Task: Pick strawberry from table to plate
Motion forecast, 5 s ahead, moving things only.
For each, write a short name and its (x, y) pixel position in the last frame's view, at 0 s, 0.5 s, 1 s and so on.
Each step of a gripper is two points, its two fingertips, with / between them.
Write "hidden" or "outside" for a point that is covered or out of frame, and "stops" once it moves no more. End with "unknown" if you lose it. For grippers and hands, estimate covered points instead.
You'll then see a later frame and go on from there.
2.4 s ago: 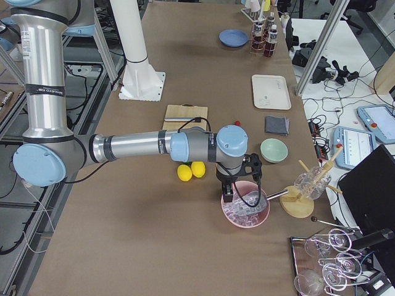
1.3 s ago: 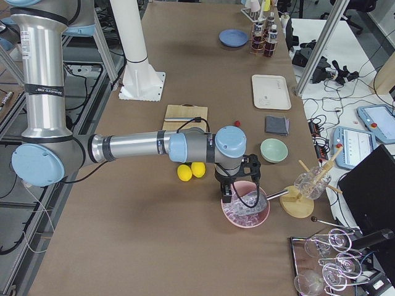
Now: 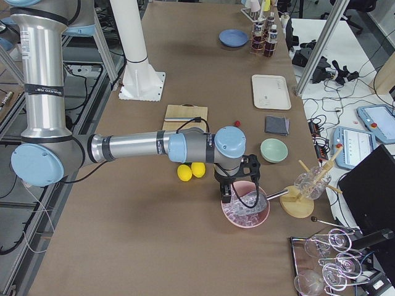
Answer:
robot's left gripper: outside outside outside outside outside outside/(228, 3) (233, 7)/(231, 11) (234, 16)/(232, 20) (232, 24)/(231, 29) (231, 27)/(231, 31) (231, 29)/(230, 33)
robot's right gripper: (222, 176)/(225, 198) (222, 176)/(225, 198) (223, 176)/(225, 199) (223, 176)/(225, 198) (225, 174)/(227, 196) (233, 164)/(236, 185) (241, 150)/(243, 170) (242, 141)/(243, 159) (242, 138)/(242, 156) (242, 135)/(243, 152) (242, 134)/(243, 151)

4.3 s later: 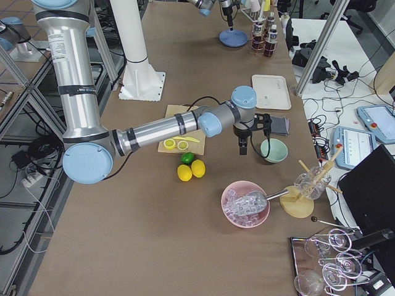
blue plate: (233, 38) (233, 38) (233, 38) (232, 38) (230, 35) (229, 33) (229, 37) (227, 49) (220, 62) (213, 75) (207, 84)
robot's left gripper: (231, 26)/(231, 31) (231, 28)/(231, 32) (231, 30)/(231, 34) (230, 33)/(230, 34) (228, 31)/(228, 31) (229, 25)/(229, 25) (225, 32)/(225, 32) (224, 44)/(224, 44) (218, 58)/(218, 58) (205, 72)/(205, 72) (204, 76)/(204, 76)
robot's right gripper: (242, 136)/(243, 153) (242, 134)/(243, 151) (242, 134)/(243, 151) (243, 133)/(243, 150) (243, 132)/(243, 149) (242, 131)/(243, 148) (242, 128)/(244, 144) (242, 116)/(243, 130) (240, 113)/(240, 126) stops

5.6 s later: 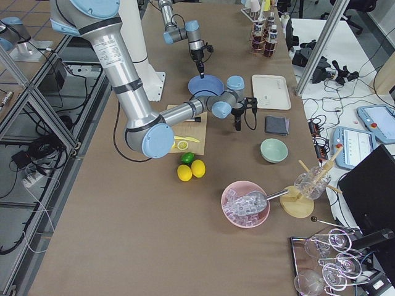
red strawberry: hidden hidden hidden (237, 118) (237, 107) (232, 98) (221, 93) (211, 89) (206, 88) stops
robot's left gripper: (202, 78)/(202, 78) (202, 78)/(202, 78) (202, 78)/(202, 78) (204, 74)/(207, 76) (208, 66)/(209, 70) (218, 51)/(217, 56) (224, 42)/(224, 47) (224, 35)/(223, 40) (224, 33)/(223, 38) (224, 32)/(223, 38) (226, 27)/(225, 32)
robot's right gripper: (238, 117)/(238, 130) (238, 116)/(238, 128) (237, 121)/(237, 126) (239, 116)/(239, 121) (240, 102)/(240, 106) (232, 93)/(232, 97) (216, 86)/(216, 90) (208, 85)/(208, 88) (206, 85)/(206, 90) (208, 81)/(208, 91) (214, 77)/(213, 88)

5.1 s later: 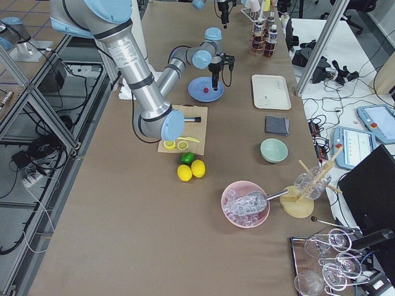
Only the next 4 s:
robot's left gripper: (227, 23)/(225, 28) (231, 5)/(228, 11) outside/(229, 2) outside/(228, 1) outside/(227, 0) outside/(228, 0) outside stops
robot's right gripper: (217, 80)/(216, 91) (227, 102)/(228, 114) (232, 129)/(233, 144) (225, 161)/(226, 179) (222, 180)/(221, 201) (221, 186)/(221, 207) stops

